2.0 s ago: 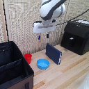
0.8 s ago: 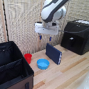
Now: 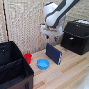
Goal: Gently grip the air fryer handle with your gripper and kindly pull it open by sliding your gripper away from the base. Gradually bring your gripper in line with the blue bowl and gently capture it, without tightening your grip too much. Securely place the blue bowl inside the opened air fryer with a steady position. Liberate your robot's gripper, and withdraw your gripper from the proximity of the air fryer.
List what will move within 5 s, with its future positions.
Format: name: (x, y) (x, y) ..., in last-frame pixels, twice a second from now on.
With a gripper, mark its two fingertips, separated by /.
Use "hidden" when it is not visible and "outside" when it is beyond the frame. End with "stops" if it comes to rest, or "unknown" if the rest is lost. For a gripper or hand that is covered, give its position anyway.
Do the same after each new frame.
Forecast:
black air fryer basket: (75, 42) (75, 42) (75, 42) (75, 42) (75, 42) (75, 42) (75, 42) (75, 42) (75, 42) (75, 43) (72, 44)
gripper: (55, 40)/(48, 39) (60, 39)/(54, 38) (65, 40)/(59, 38) (69, 39)/(63, 37) (72, 40)/(66, 38) (73, 42)/(68, 40) (75, 42)/(69, 40) (74, 42)/(71, 41) (74, 43)/(71, 42) (73, 43)/(70, 43) (69, 45)/(66, 44)

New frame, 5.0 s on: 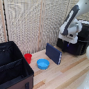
black air fryer basket: (72, 44) (69, 47) (68, 47) stops
gripper: (69, 45)/(66, 44) (64, 49)/(61, 47) (62, 50)/(59, 49) (65, 43)/(59, 40) (64, 37)/(57, 35) (60, 38)/(52, 36) (57, 42)/(49, 40) (54, 47)/(45, 46) (54, 52)/(45, 52) (53, 59)/(45, 58) (53, 64)/(45, 64)

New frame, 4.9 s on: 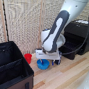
blue bowl: (43, 64) (43, 64) (43, 64) (42, 65) (42, 60) (43, 50) (44, 41) (46, 33) (50, 27) (57, 27) (63, 27)
gripper: (53, 63)/(44, 63) (54, 67)/(45, 67) (53, 67)/(46, 67) (50, 66)/(48, 66) (50, 59)/(49, 59) (49, 48)/(49, 48) (49, 38)/(48, 38) (51, 30)/(51, 30) (56, 27)/(56, 27) (63, 27)/(63, 27) (69, 29)/(69, 29)

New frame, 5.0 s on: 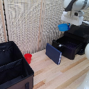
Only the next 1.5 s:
blue bowl: (63, 27) (66, 31) (66, 37) (64, 42)
gripper: (69, 29)/(69, 29) (72, 33)/(72, 33) (71, 38)/(71, 38) (68, 43)/(68, 43)

